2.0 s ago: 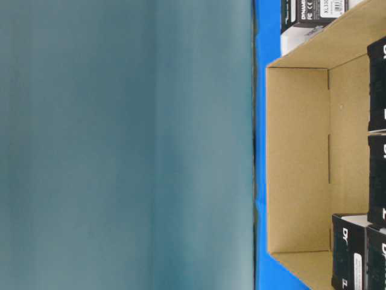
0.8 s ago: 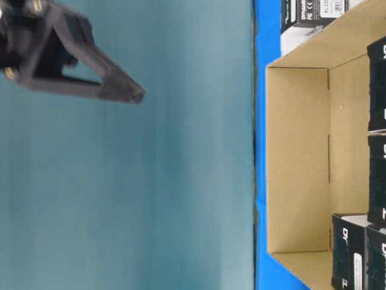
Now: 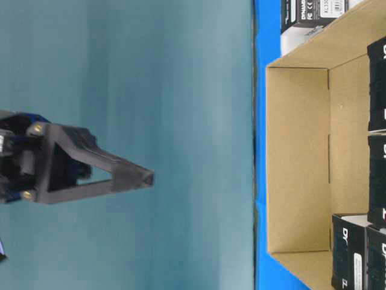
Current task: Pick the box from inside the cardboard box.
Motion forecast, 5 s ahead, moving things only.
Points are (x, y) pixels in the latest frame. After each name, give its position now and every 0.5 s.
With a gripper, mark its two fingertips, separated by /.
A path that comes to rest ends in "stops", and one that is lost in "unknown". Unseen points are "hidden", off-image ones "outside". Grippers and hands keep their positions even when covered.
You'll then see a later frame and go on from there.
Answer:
small black and white Dynamixel box: (369, 253) (369, 253) (369, 253) (369, 253) (365, 252) (360, 250) (355, 249) (343, 243) (340, 241) stops
black robot gripper: (150, 179)/(152, 178) (156, 218)/(173, 209) (243, 238)/(245, 214) (317, 262)/(302, 233) (334, 265)/(318, 236) (336, 262)/(322, 234) (338, 259)/(325, 233) (326, 251)/(315, 229) (292, 247)/(286, 226) (148, 242)/(163, 220) (71, 244)/(97, 223)

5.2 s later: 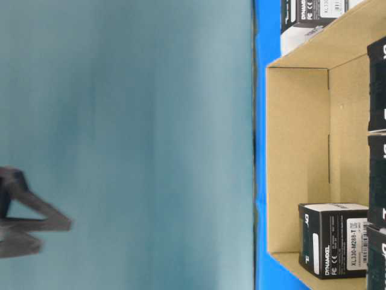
small black and white Dynamixel box: (338, 240) (338, 240) (338, 240) (338, 240) (301, 233) (212, 216) (123, 198) (46, 127) (84, 42) (178, 14) (280, 4)
black robot gripper: (40, 245)/(71, 224) (228, 246)/(222, 230) (308, 241)/(289, 226) (336, 243)/(313, 230) (315, 240)/(294, 227) (221, 221)/(211, 209) (126, 202)/(129, 191) (45, 130)/(56, 128) (88, 37)/(92, 45) (179, 9)/(175, 16) (274, 3)/(263, 5)

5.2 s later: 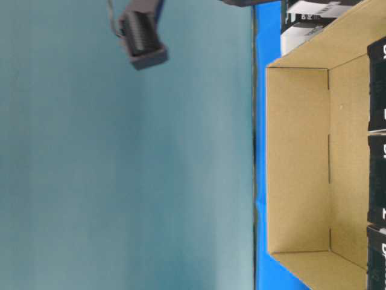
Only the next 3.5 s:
small black and white Dynamixel box: (324, 0) (339, 0) stops
black robot gripper: (315, 0)/(302, 0) (329, 0)/(314, 0) (332, 0)/(317, 0) (335, 0)/(313, 4) (236, 0)/(235, 10) (140, 0)/(141, 1) (126, 0)/(127, 0) (127, 0)/(128, 0)

